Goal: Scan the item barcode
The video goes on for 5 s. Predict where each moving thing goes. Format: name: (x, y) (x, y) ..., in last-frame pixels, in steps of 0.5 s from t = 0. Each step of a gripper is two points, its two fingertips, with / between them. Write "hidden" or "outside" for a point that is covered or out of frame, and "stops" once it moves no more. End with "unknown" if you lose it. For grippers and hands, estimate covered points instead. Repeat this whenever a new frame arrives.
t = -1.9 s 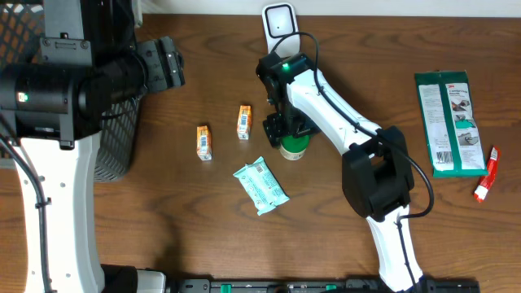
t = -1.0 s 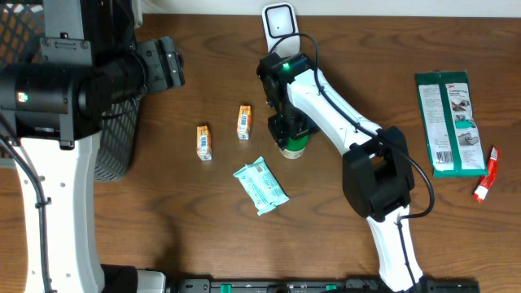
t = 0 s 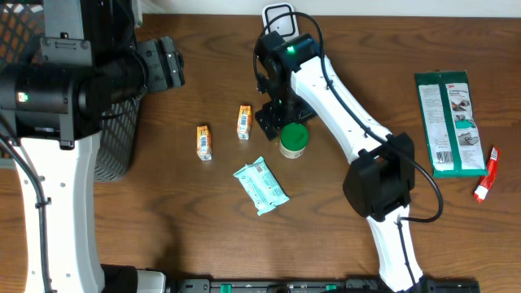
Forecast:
small jar with green lid: (294, 141) (294, 141) (294, 141) (294, 141) (294, 138) (295, 133) hidden (275, 14) (277, 11) (277, 10) (312, 45)
robot's right gripper: (271, 138)/(302, 122) (280, 139)/(308, 127) (281, 148)/(308, 137) (283, 148)/(304, 139) (284, 148)/(304, 140) (282, 114)/(305, 105) (278, 56)/(303, 47) (267, 26)/(290, 20) (272, 10)/(294, 6) (270, 14)/(292, 10) (286, 27)/(309, 21)

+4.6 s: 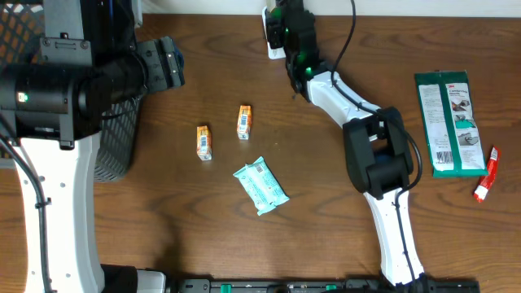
small jar with green lid: (277, 10) (320, 53) (364, 97) (401, 133) (412, 138) (422, 144) (424, 145) (427, 146) (439, 148) stops
red and white sachet: (488, 174) (488, 174) (488, 174) (488, 174) (490, 174) (493, 174) (493, 174) (495, 175) (504, 177) stops
robot's right gripper: (271, 13)/(293, 9) (301, 26)/(326, 20) (363, 103)/(388, 101) (394, 134)/(417, 139) (404, 140)/(441, 155) (406, 130)/(443, 146) (391, 125)/(400, 127) (398, 137)/(409, 139) (409, 139)/(421, 142) (348, 119)/(363, 122) (264, 148)/(280, 141)

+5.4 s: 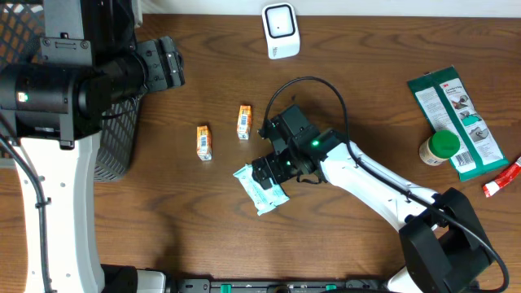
light teal wipes pack: (261, 186) (261, 186) (261, 186) (260, 186) (261, 185) (276, 171) (284, 163) stops
robot's left gripper: (139, 68)/(181, 59) (139, 68)/(181, 59) (139, 68)/(181, 59) (139, 68)/(181, 59) (139, 68)/(181, 59) (144, 91)/(185, 81) (151, 113)/(192, 103) (189, 126)/(196, 125) (234, 146)/(236, 145) (262, 155)/(263, 154) (265, 158)/(266, 157)
robot's right gripper: (255, 177)/(285, 163) (263, 174)/(281, 166) (263, 190)/(278, 183) (268, 194)/(279, 189) (276, 192)/(276, 192) (303, 170)/(303, 170) (297, 174)/(301, 173) (294, 174)/(304, 173) (291, 175)/(307, 173) (295, 172)/(313, 171) (290, 174)/(310, 172)

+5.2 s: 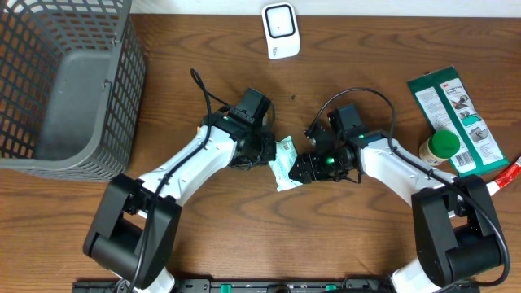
light teal wipes pack: (284, 164) (283, 164) (283, 164) (281, 165) (280, 167) (279, 170) (278, 172) (278, 174) (295, 165) (299, 151) (295, 149)
robot's left gripper: (268, 158)/(269, 158) (271, 161)/(272, 161) (271, 161)/(272, 161) (270, 161)/(271, 161) (269, 161)/(271, 161) (269, 160)/(270, 160) (260, 134)/(261, 134) (184, 120)/(186, 120) (137, 125)/(168, 112) (133, 126)/(166, 111) (133, 126)/(166, 111)
robot's right gripper: (290, 175)/(310, 174) (289, 176)/(309, 174) (284, 173)/(301, 172) (282, 177)/(290, 177) (282, 177)/(289, 176) (285, 176)/(287, 176) (286, 182)/(286, 182) (290, 185)/(290, 185) (308, 183)/(308, 183) (312, 155)/(312, 155) (310, 154)/(310, 154)

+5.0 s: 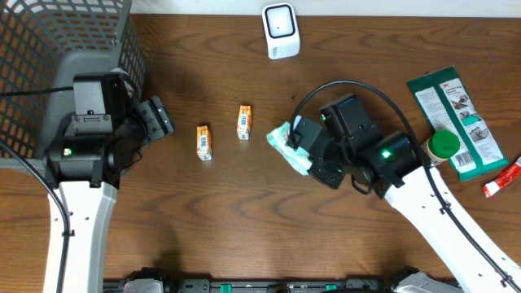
light teal wipes pack: (295, 149) hidden hidden hidden hidden hidden hidden hidden hidden (378, 65) (403, 96)
robot's right gripper: (310, 154)/(310, 154) (314, 69)/(314, 69) (312, 0)/(312, 0) (312, 4)/(312, 4) (311, 25)/(311, 25) (307, 27)/(307, 27) (297, 30)/(297, 30) (299, 26)/(299, 26) (328, 19)/(328, 19) (389, 80)/(389, 80) (410, 110)/(410, 110)

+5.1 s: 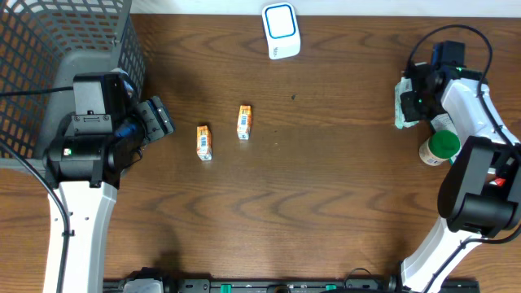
light teal wipes pack: (408, 103) (425, 111) (425, 111) (425, 111) (425, 111) (425, 111) (425, 111) hidden hidden hidden hidden
robot's left gripper: (133, 126)/(166, 111) (133, 126)/(166, 111) (133, 126)/(166, 111) (133, 126)/(166, 111) (133, 126)/(167, 111) (168, 118)/(189, 110) (221, 126)/(243, 126) (233, 117)/(253, 119) (231, 119)/(251, 123) stops
robot's right gripper: (413, 111)/(414, 111) (408, 116)/(446, 113) (361, 78)/(394, 76) (270, 108)/(303, 107) (294, 119)/(331, 122) (335, 124)/(372, 133) (338, 124)/(375, 132) (337, 128)/(374, 136) stops

